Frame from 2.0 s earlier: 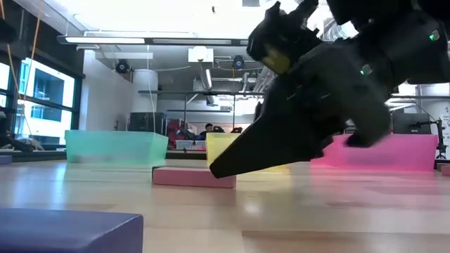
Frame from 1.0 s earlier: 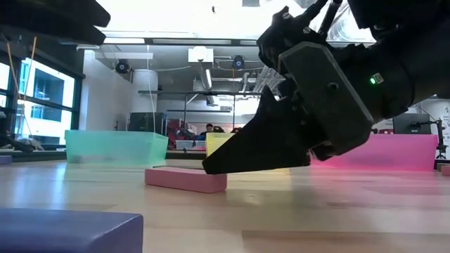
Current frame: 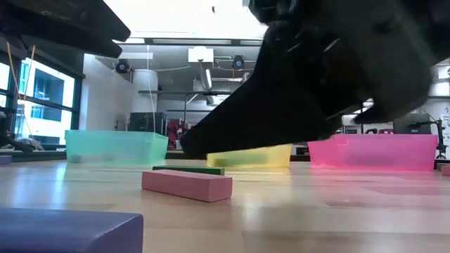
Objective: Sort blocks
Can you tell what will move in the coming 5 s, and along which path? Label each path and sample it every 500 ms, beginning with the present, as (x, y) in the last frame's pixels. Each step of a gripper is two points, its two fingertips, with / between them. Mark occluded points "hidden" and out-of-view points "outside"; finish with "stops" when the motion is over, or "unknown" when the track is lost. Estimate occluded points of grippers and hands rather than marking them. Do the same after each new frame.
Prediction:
pink block: (187, 185) (181, 184) (197, 121) (213, 58) (192, 58) (161, 74) (130, 90) (134, 133) (131, 148) hidden hidden
robot's left gripper: (122, 52)/(129, 37) (124, 55)/(130, 42) (107, 62)/(106, 46) (191, 56)/(198, 37) (206, 56)/(210, 45) (155, 69)/(157, 66) (119, 86)/(122, 87) (119, 137)/(123, 138) (115, 139)/(125, 143) (133, 98)/(143, 97) (22, 107)/(24, 107)
robot's right gripper: (188, 145)/(203, 143) (202, 210)/(215, 200) (237, 123)/(236, 122) (245, 54)/(241, 59) (246, 47)/(241, 53) (269, 108)/(266, 109) (263, 114)/(264, 111) (270, 107)/(269, 106) (271, 98)/(270, 100) (274, 92)/(273, 96) (257, 75)/(257, 79)

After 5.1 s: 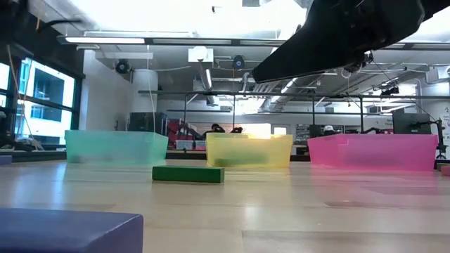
purple block: (4, 160) (4, 160) (4, 160) (4, 160) (4, 160) (4, 160) (7, 161) (16, 162) (23, 162) (26, 162) (28, 162)
robot's left gripper: outside outside outside outside outside outside outside (89, 122)/(89, 122) (39, 121)/(33, 122) (42, 153)/(16, 161) (57, 165)/(51, 167)
robot's right gripper: (255, 76)/(256, 79) (254, 77)/(254, 80) (256, 77)/(255, 81) (254, 76)/(253, 79) (252, 71)/(252, 76) (255, 69)/(254, 75) (257, 69)/(255, 75) (257, 69)/(255, 75) (258, 73)/(256, 77) (261, 72)/(258, 77) (403, 146)/(364, 145)

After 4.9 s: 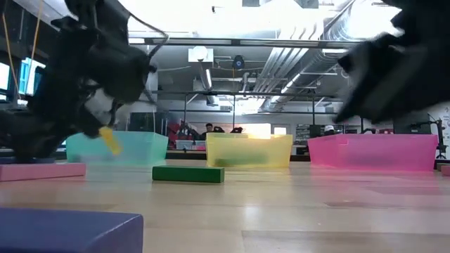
purple block: (28, 162) hidden hidden hidden (326, 20) (352, 134) (364, 152) hidden hidden hidden hidden
robot's left gripper: (40, 165)/(26, 170) (170, 88)/(169, 87) outside outside outside (182, 66)/(185, 59) (152, 78)/(155, 73) (154, 65)/(159, 53) (173, 8)/outside outside outside
robot's right gripper: (360, 120)/(332, 122) (328, 127)/(320, 132) outside outside (325, 37)/(326, 38) (351, 129)/(353, 128) (365, 144)/(373, 141) (377, 120)/(385, 117) outside outside outside

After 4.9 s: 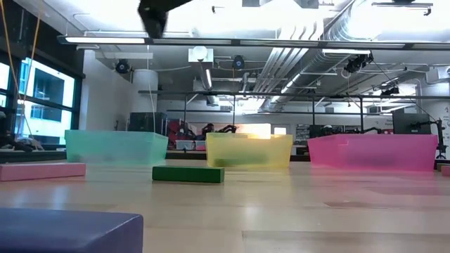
robot's left gripper: outside outside outside outside outside outside outside (263, 76)/(268, 74) (231, 138)/(234, 138) (228, 141)/(236, 142) (226, 86)/(232, 83)
robot's right gripper: outside outside outside outside outside outside outside outside outside/(383, 18) (418, 117)/(411, 119) outside/(439, 134)

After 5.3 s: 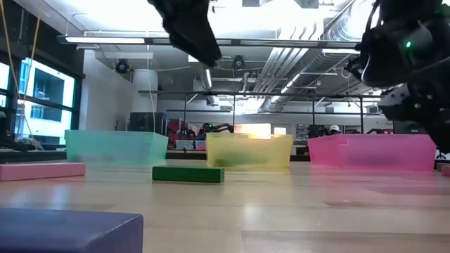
pink block: (446, 170) hidden hidden hidden hidden hidden hidden (109, 110) hidden hidden hidden
robot's left gripper: (214, 66)/(219, 60) (203, 50)/(207, 39) (159, 64)/(160, 56) (175, 55)/(168, 28) (226, 6)/outside outside (152, 51)/(155, 49) (109, 124)/(112, 125) (111, 151)/(117, 153) (111, 116)/(121, 118) (120, 76)/(126, 68)
robot's right gripper: outside outside outside/(445, 177) (254, 17)/(251, 24) outside outside outside outside outside/(249, 5) (209, 4)/(204, 36) (71, 90)/(86, 108)

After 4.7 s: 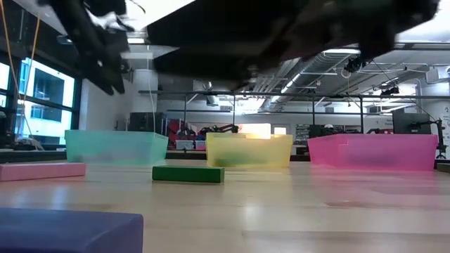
purple block: (60, 235) (55, 231) (65, 226) (92, 222) (125, 218) (177, 204) (269, 144) (353, 94) (360, 148) hidden hidden
robot's left gripper: (113, 96)/(123, 95) (129, 51)/(131, 40) (132, 11)/outside outside outside outside outside outside (168, 20)/(176, 5) (166, 25)/(173, 11) (149, 48)/(155, 40)
robot's right gripper: (155, 38)/(158, 64) outside/(19, 116) outside/(48, 191) (68, 128)/(113, 131) (71, 192)/(132, 183) (190, 239)/(202, 222) (278, 111)/(276, 106) (353, 104)/(354, 102) (356, 142)/(361, 140) (369, 140)/(379, 137) (411, 115)/(418, 114)

